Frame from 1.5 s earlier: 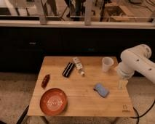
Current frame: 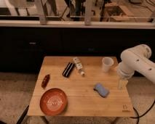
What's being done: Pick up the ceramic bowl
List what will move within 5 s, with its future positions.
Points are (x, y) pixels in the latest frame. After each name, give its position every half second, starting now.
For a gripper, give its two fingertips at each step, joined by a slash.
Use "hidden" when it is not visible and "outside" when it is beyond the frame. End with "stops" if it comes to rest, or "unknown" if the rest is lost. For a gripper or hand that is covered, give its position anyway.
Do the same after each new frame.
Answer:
robot's right gripper: (120, 90)/(115, 73) (111, 91)/(106, 73) (104, 91)/(98, 74) (98, 92)/(90, 76) (94, 94)/(85, 78) (90, 95)/(79, 80) (87, 96)/(75, 82) (85, 97)/(72, 85) (83, 99)/(68, 88) (78, 100)/(64, 91) (76, 101)/(61, 93)

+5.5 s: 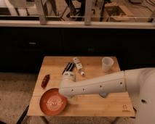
red ceramic bowl: (54, 102) (54, 102) (54, 102) (54, 102) (53, 102) (51, 99) (52, 93) (53, 93) (53, 93) stops
robot's right gripper: (75, 102)/(59, 94) (73, 103)/(58, 96) (71, 103)/(56, 98) (70, 104)/(55, 98) (67, 101)/(58, 98) (64, 99)/(62, 98) (64, 98)/(63, 97) (64, 97)/(63, 97) (65, 97)/(64, 97) stops

